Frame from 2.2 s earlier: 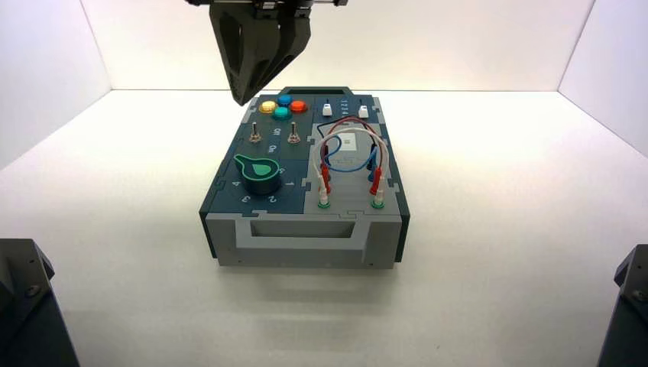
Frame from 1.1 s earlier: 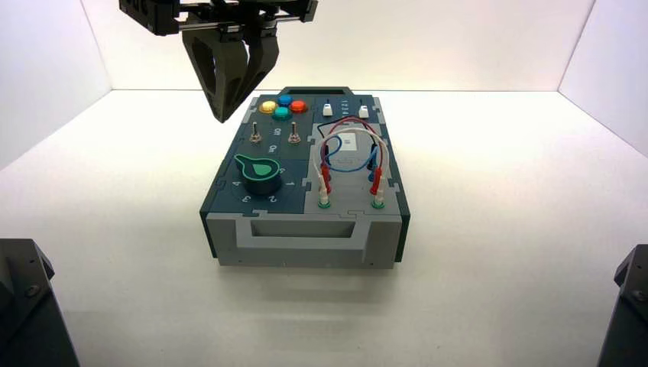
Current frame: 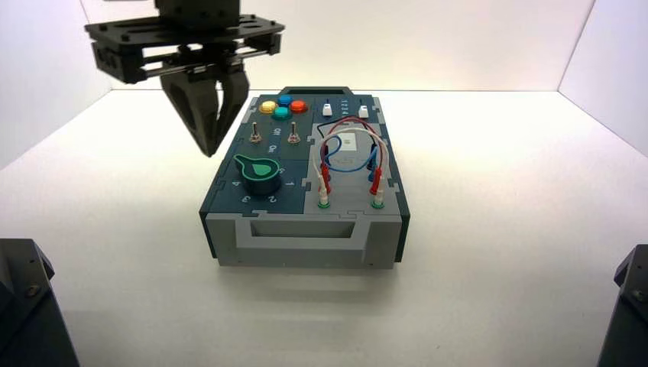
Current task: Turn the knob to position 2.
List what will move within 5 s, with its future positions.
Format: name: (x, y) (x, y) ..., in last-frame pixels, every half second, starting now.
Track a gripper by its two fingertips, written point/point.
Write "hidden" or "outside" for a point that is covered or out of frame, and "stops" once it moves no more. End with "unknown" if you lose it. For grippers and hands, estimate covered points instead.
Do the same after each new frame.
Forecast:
black gripper: (209, 156)/(212, 155) (219, 158)/(222, 157) (227, 160)/(230, 159) (231, 165)/(234, 164) (235, 168)/(239, 167) (238, 168)/(241, 167) (241, 165)/(244, 164) (246, 163)/(250, 162) (251, 162)/(255, 161) (258, 160)/(262, 159) (265, 158)/(268, 157)

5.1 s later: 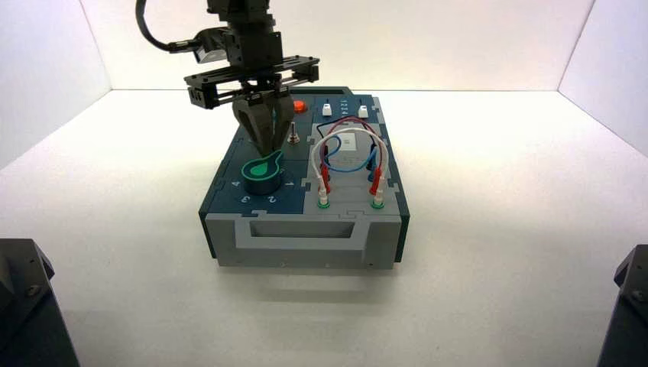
black gripper: (266, 158)/(269, 157) (272, 159)/(275, 158) (286, 158)/(289, 157) (290, 159)/(293, 158) (293, 160)/(296, 159) (292, 162)/(295, 161) (290, 166)/(293, 165) (290, 169)/(293, 168) (289, 169)/(292, 168) (292, 175)/(295, 174) (292, 175)/(295, 174)

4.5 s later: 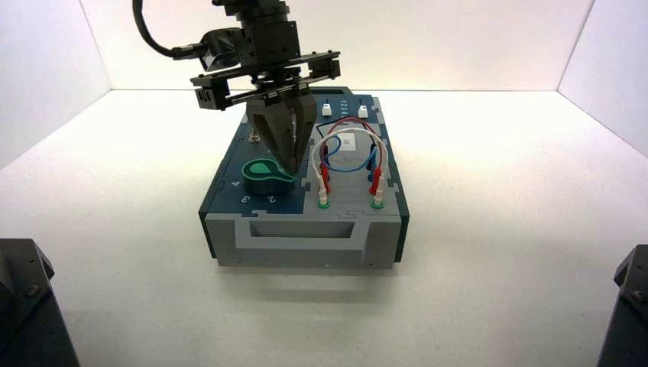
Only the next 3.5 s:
black gripper: (292, 175)/(295, 174) (292, 175)/(295, 174) (289, 177)/(292, 176) (285, 180)/(288, 179) (284, 182)/(287, 181) (282, 184)/(285, 183) (288, 164)/(292, 163) (300, 130)/(303, 129)

